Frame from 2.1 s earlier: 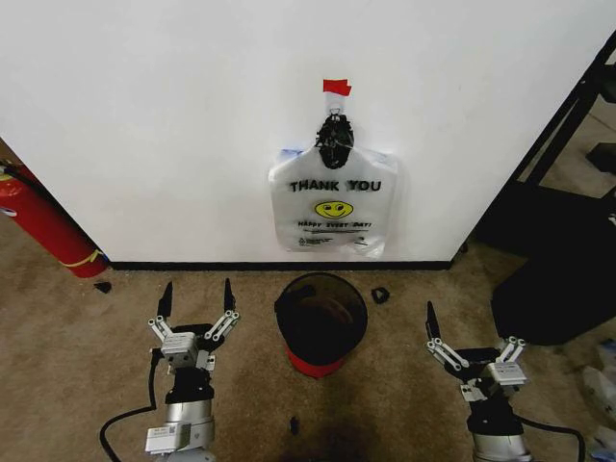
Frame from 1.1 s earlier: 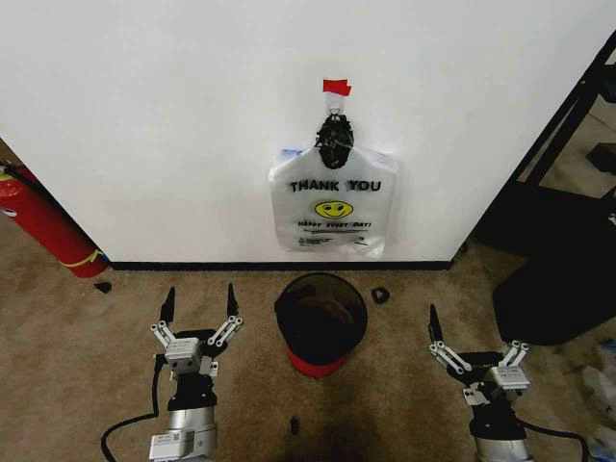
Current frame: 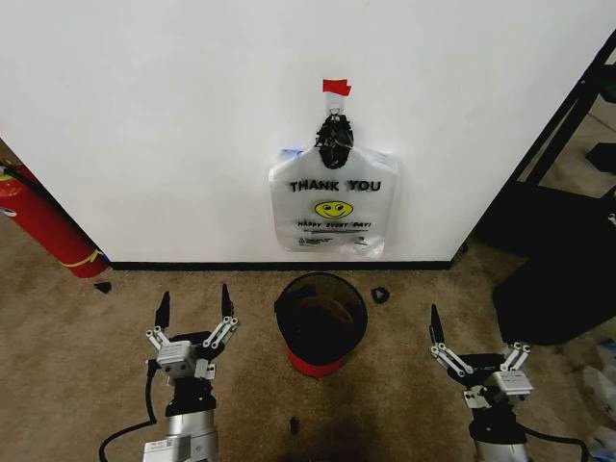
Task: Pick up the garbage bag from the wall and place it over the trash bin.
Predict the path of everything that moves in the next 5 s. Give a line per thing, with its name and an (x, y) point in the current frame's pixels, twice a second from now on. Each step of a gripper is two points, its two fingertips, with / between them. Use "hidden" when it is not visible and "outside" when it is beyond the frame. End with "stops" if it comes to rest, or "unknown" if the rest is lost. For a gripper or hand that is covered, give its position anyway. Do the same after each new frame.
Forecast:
robot's right gripper: (492, 308)/(437, 310) (493, 307)/(438, 309) (490, 309)/(435, 312) (491, 309)/(436, 312) (494, 307)/(439, 310) (495, 308)/(439, 311) (476, 281)/(427, 285) (430, 218)/(394, 225) (371, 194)/(341, 201) (358, 171)/(327, 176) (347, 164)/(318, 167)

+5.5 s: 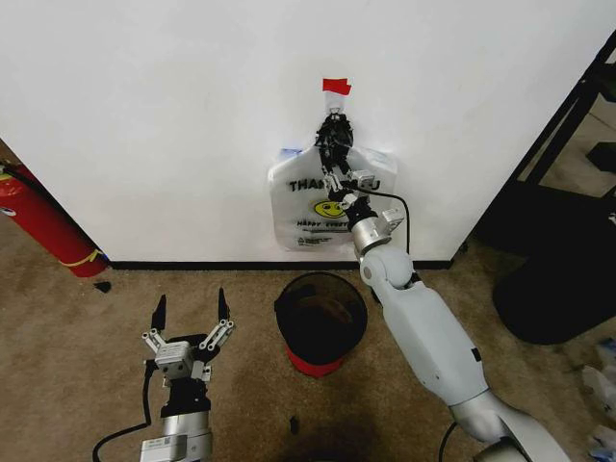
translucent smiley plastic bag with blue handles: (333, 197) (333, 197) (334, 197) (335, 199) (339, 210) (347, 230) (352, 235) (358, 242) (372, 248) (381, 252) (373, 255)
robot's left gripper: (166, 297)/(219, 290) (168, 296)/(221, 290) (171, 296)/(224, 290) (174, 296)/(226, 289) (177, 296)/(229, 290) stops
robot's right gripper: (335, 156)/(324, 157) (335, 156)/(335, 156) (343, 174)/(342, 174) (349, 209)/(349, 209) (364, 241)/(364, 241) (386, 268)/(386, 268) (388, 297)/(388, 297) (401, 330)/(401, 330) (419, 357)/(418, 358) (426, 374)/(426, 374) (427, 357)/(427, 357)

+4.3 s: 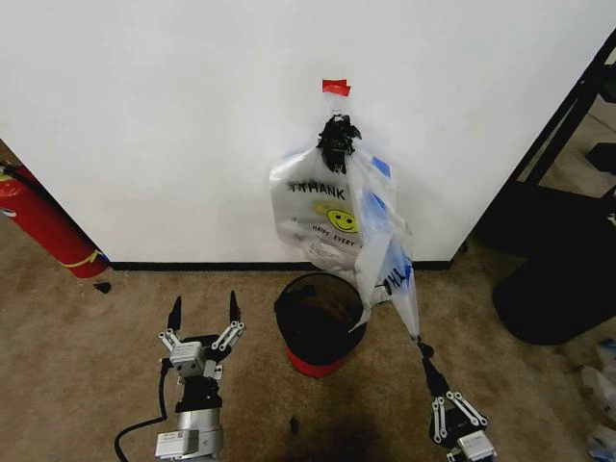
translucent smiley plastic bag with blue handles: (384, 250) (376, 254) (370, 248) (368, 237) (367, 236) (367, 236) (367, 235) (367, 235) (361, 235) (357, 234) (354, 237)
robot's left gripper: (181, 299)/(231, 293) (182, 298)/(232, 292) (186, 272)/(235, 268) (250, 241)/(294, 253) (331, 230)/(372, 249) (352, 227)/(387, 248) (354, 237)/(382, 255) (355, 240)/(378, 255) (356, 242)/(361, 245) (353, 224)/(353, 224) (349, 201)/(349, 201)
robot's right gripper: (426, 365)/(426, 366) (428, 374)/(427, 374) (420, 321)/(419, 321) (389, 288)/(389, 289) (394, 293)/(393, 293) (399, 293)/(398, 294) (402, 298)/(401, 298) (400, 297)/(400, 297) (402, 295)/(401, 295) (407, 289)/(407, 289) (415, 289)/(410, 291)

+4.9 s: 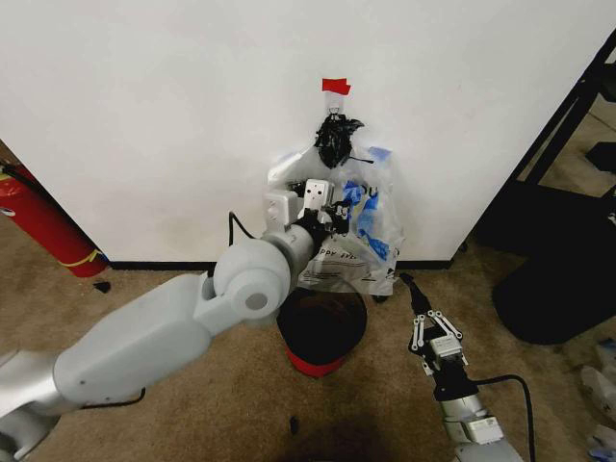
translucent smiley plastic bag with blue handles: (353, 237) (356, 236) (358, 236) (358, 236) (357, 237) (353, 237) (350, 237) (338, 237) (336, 238) (345, 236) (341, 249)
robot's left gripper: (349, 201)/(349, 201) (350, 203)/(350, 203) (385, 207)/(385, 207) (392, 208)/(392, 208) (387, 207)/(387, 207) (385, 207)/(385, 207) (376, 206)/(377, 206) (308, 204)/(308, 204) (290, 230)/(290, 230) (286, 221)/(286, 221) (272, 205)/(272, 205)
robot's right gripper: (412, 289)/(412, 289) (434, 288)/(409, 296) (451, 238)/(409, 251) (416, 220)/(382, 237) (385, 237)/(356, 256) (370, 250)/(357, 257) (375, 242)/(375, 242) (389, 228)/(389, 228) (390, 244)/(389, 244) (418, 222)/(418, 222) (414, 215)/(414, 215)

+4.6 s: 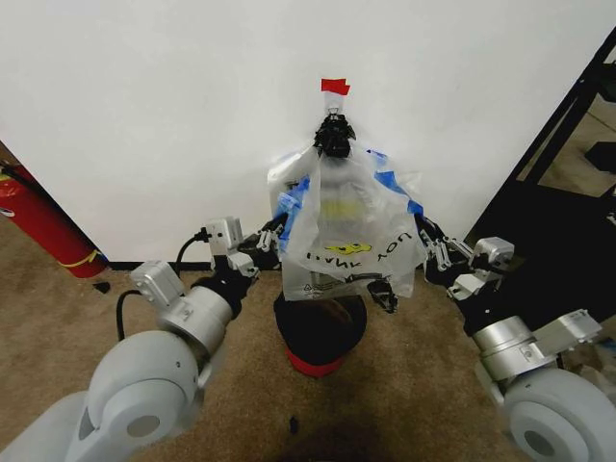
translucent smiley plastic bag with blue handles: (347, 236) (339, 252) (331, 268) (325, 279) (322, 283) (322, 292) (322, 297) (322, 306) (322, 316) stops
robot's left gripper: (283, 216)/(283, 216) (267, 208)/(267, 208) (265, 269)/(265, 269) (259, 258)/(260, 258) (269, 250)/(269, 250) (275, 273)/(275, 273) (274, 286)/(274, 286) (265, 310)/(265, 310) (263, 327)/(264, 327) (264, 336)/(264, 336) (262, 340)/(262, 340)
robot's right gripper: (419, 219)/(418, 219) (413, 221)/(413, 221) (394, 273)/(394, 273) (395, 261)/(395, 261) (376, 254)/(376, 254) (372, 286)/(372, 286) (379, 297)/(379, 297) (382, 315)/(382, 315) (373, 328)/(373, 328) (370, 326)/(370, 326) (373, 323)/(373, 323)

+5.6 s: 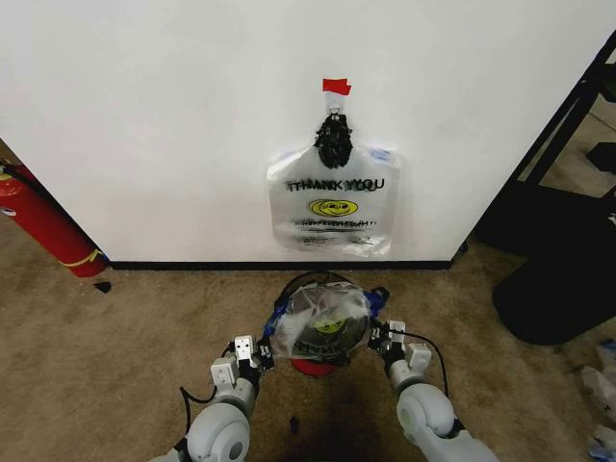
translucent smiley plastic bag with blue handles: (322, 320) (325, 321) (325, 322) (324, 322) (324, 322) (324, 322) (324, 322) (324, 323) (324, 325) (328, 319) (325, 292)
red and black trash bin: (321, 323) (321, 323) (321, 323) (321, 323) (321, 323) (321, 323) (321, 323) (320, 324) (320, 325) (322, 316) (321, 287)
robot's left gripper: (267, 337)/(267, 337) (249, 325)/(266, 323) (217, 305)/(255, 302) (219, 264)/(258, 271) (268, 251)/(297, 264) (287, 249)/(310, 262) (290, 258)/(307, 273) (302, 271)/(311, 280) (309, 281)/(310, 282) (311, 273)/(312, 274) (289, 251)/(290, 251)
robot's right gripper: (371, 319)/(371, 319) (396, 311)/(383, 311) (456, 301)/(418, 300) (476, 310)/(425, 311) (511, 318)/(453, 316) (517, 328)/(459, 326) (516, 315)/(459, 313) (520, 315)/(463, 312) (524, 316)/(466, 312) (523, 317)/(465, 312) (516, 316)/(459, 312)

